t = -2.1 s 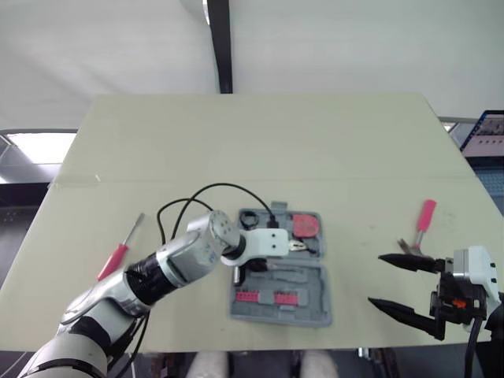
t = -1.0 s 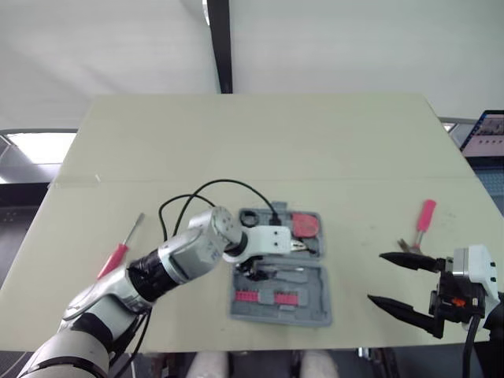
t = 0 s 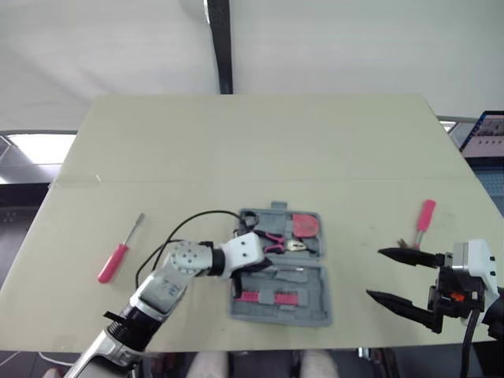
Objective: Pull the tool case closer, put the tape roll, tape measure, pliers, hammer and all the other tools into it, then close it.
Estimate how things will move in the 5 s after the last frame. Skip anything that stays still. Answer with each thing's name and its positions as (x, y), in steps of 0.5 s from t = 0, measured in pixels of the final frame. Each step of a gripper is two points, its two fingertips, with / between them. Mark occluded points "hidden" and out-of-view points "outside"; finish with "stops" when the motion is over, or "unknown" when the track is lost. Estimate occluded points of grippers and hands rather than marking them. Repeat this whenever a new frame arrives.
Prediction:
clear tester screwdriver: (272, 268) (272, 268) (273, 268) (276, 270) (276, 272) stops
pink-handled hammer: (421, 232) (422, 233) (423, 234) (426, 238) (426, 240) (426, 242) stops
pink-handled screwdriver: (121, 248) (123, 248) (124, 248) (128, 247) (130, 249) stops
left gripper: (271, 262)/(272, 265) (270, 263)/(271, 266) (270, 264)/(270, 267) (271, 266)/(271, 269) (272, 268)/(272, 271) (272, 269)/(272, 273) (273, 271)/(273, 274) (275, 271)/(275, 275) (277, 272)/(277, 275) (276, 272)/(276, 275) (254, 274)/(259, 284)

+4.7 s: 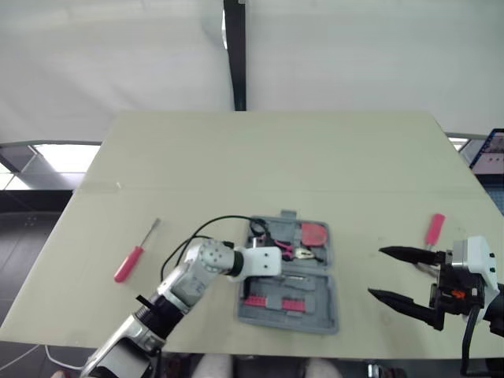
clear tester screwdriver: (279, 276) (277, 274) (275, 272) (272, 269) (272, 269) (267, 267) stops
pink-handled hammer: (429, 246) (428, 242) (428, 237) (427, 233) (426, 232) (418, 225) (416, 222) (417, 222) (417, 222) (422, 224) (423, 226)
pink-handled screwdriver: (137, 251) (132, 250) (128, 249) (123, 247) (123, 247) (116, 250) (112, 254) stops
left gripper: (276, 271)/(276, 274) (239, 276)/(248, 290) (202, 281)/(219, 306) (165, 287)/(191, 322) (198, 272)/(214, 319) (220, 257)/(232, 306) (227, 254)/(242, 299) (228, 254)/(246, 298) stops
right gripper: (378, 250)/(367, 289) (378, 259)/(369, 299) (378, 269)/(371, 309) (378, 279)/(373, 319) (381, 266)/(365, 299) (410, 255)/(381, 269) (434, 215)/(408, 214) (433, 219)/(404, 218) (429, 228)/(401, 225) (426, 230)/(412, 227) (425, 232)/(415, 229)

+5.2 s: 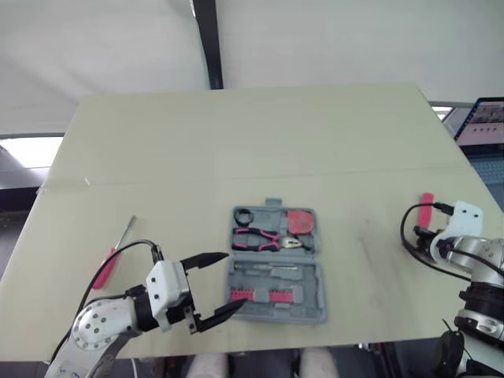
pink-handled hammer: (423, 227) (383, 242) (343, 257) (310, 270) (288, 280) (272, 276) (269, 277) stops
pink-handled screwdriver: (113, 254) (112, 254) (111, 254) (108, 255) (104, 257) (104, 257) (102, 259) stops
left gripper: (229, 254)/(248, 298) (212, 262)/(229, 306) (195, 270)/(211, 314) (180, 278)/(195, 321) (168, 285)/(184, 327) (169, 285)/(185, 328) (169, 285)/(186, 328) (171, 285)/(188, 328) (175, 285)/(192, 328) (180, 282)/(196, 325) (182, 281)/(199, 324)
right gripper: (424, 233)/(415, 230) (392, 246)/(386, 246) (360, 259)/(356, 263) (330, 270)/(328, 275) (302, 276)/(301, 282) (293, 272)/(292, 278) (290, 273)/(290, 278) (287, 272)/(287, 280) (285, 267)/(282, 284) (266, 274)/(265, 278) (269, 275)/(269, 279)

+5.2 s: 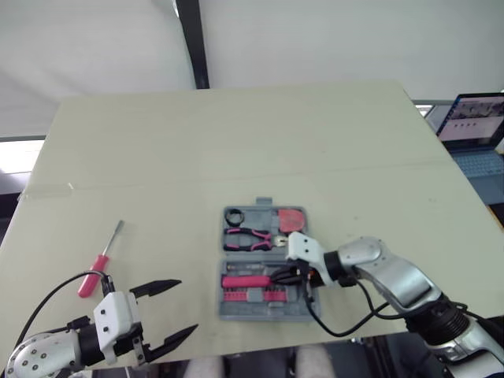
pink-handled screwdriver: (100, 261) (100, 261) (101, 260) (105, 260) (109, 261) (109, 261) (110, 259) stops
left gripper: (183, 281)/(199, 324) (183, 282)/(199, 324) (184, 283)/(200, 326) (184, 285)/(200, 328) (183, 285)/(200, 328) (179, 285)/(197, 326) (169, 287)/(190, 325) (159, 290)/(183, 324) (140, 287)/(167, 314) (104, 278)/(138, 293) (83, 265)/(118, 272)
right gripper: (270, 276)/(270, 280) (269, 277)/(269, 281) (268, 277)/(268, 281) (269, 279)/(269, 283) (271, 282)/(271, 286) (285, 282)/(284, 290) (322, 280)/(318, 297) (359, 278)/(351, 305) (377, 272)/(369, 306) (367, 259)/(362, 298) (360, 250)/(356, 291)

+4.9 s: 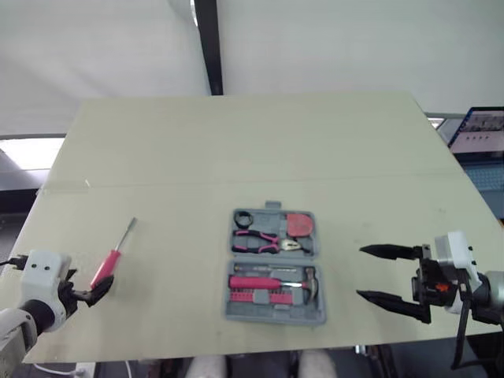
pink-handled screwdriver: (113, 256) (110, 257) (115, 255) (124, 258) (134, 260) (181, 275) (229, 290) (268, 303) (272, 306) (276, 309) (277, 310)
left gripper: (76, 270)/(114, 276) (98, 261)/(131, 269) (108, 251)/(138, 260) (119, 256)/(138, 263) (131, 261)/(139, 265) (175, 276)/(181, 282) (218, 290)/(222, 299) (255, 301)/(257, 313) (261, 302)/(263, 314) (266, 303)/(267, 314) (267, 303)/(269, 314)
right gripper: (359, 249)/(356, 291) (365, 251)/(358, 293) (368, 250)/(361, 291) (368, 251)/(361, 293) (368, 252)/(361, 295) (369, 254)/(364, 296) (369, 255)/(367, 298) (371, 258)/(370, 302) (373, 265)/(375, 312) (376, 270)/(380, 320) (379, 271)/(384, 321)

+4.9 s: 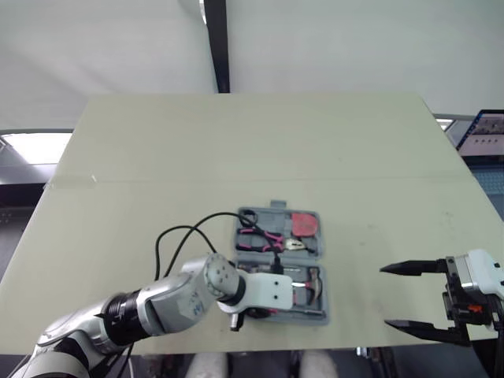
left gripper: (267, 303)/(269, 314) (269, 304)/(271, 315) (268, 301)/(272, 319) (269, 298)/(271, 306) (271, 298)/(272, 302) (272, 301)/(273, 305) (272, 303)/(273, 307) (271, 303)/(272, 306) (194, 282)/(206, 293) (155, 289)/(181, 307) (186, 264)/(193, 271)
right gripper: (379, 270)/(383, 321) (380, 273)/(384, 324) (378, 272)/(383, 323) (377, 269)/(381, 319) (378, 266)/(381, 316) (379, 265)/(382, 315) (380, 266)/(383, 315) (380, 265)/(381, 313) (366, 266)/(358, 306) (367, 275)/(356, 310) (352, 273)/(349, 282)

